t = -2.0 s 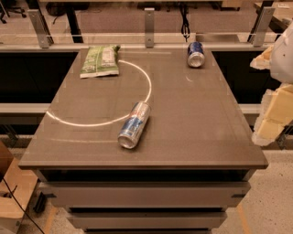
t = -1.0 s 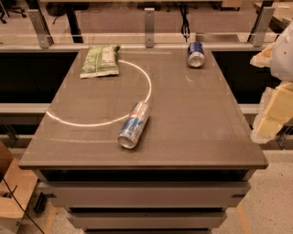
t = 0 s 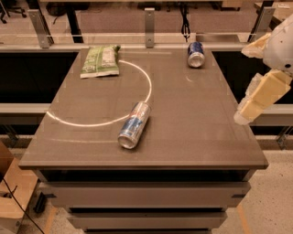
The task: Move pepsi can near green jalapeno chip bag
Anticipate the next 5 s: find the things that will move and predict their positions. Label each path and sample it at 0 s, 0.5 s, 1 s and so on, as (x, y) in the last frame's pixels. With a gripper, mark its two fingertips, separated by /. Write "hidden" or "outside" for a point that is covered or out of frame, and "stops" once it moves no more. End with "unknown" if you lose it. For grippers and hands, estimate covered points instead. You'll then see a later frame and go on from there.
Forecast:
robot gripper: (239, 119)/(243, 51) (231, 106)/(238, 43) (225, 97)/(236, 37) (221, 89)/(236, 34) (216, 81)/(236, 30) (206, 77)/(233, 33) (196, 73)/(229, 37) (189, 70)/(224, 42) (185, 71)/(220, 47) (183, 70)/(217, 49) (180, 65)/(210, 50)

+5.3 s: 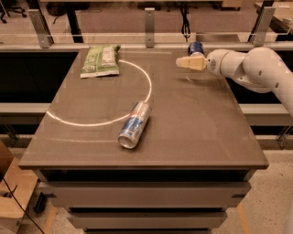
blue pepsi can: (195, 54) (195, 54) (194, 54) (191, 50) (187, 40) (180, 33) (172, 34) (162, 38) (146, 46) (133, 53) (129, 59)
robot gripper: (178, 62)/(206, 51) (176, 62)/(204, 51) (177, 61)/(200, 52) (179, 57)/(195, 51) (178, 50)/(194, 42) (174, 44)/(189, 35) (167, 45)/(182, 35) (158, 49)/(173, 38) (144, 57)/(159, 44) (133, 64)/(147, 49) (128, 70)/(143, 54)

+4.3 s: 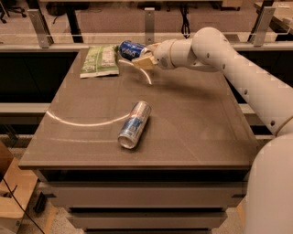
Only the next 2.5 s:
blue pepsi can: (135, 52) (130, 57) (126, 62) (135, 63) (142, 61) (145, 59)
robot gripper: (134, 63)/(149, 48) (130, 68)/(145, 53) (125, 74)/(141, 58) (125, 79)/(148, 53) (126, 78)/(154, 50) (125, 76)/(155, 50)

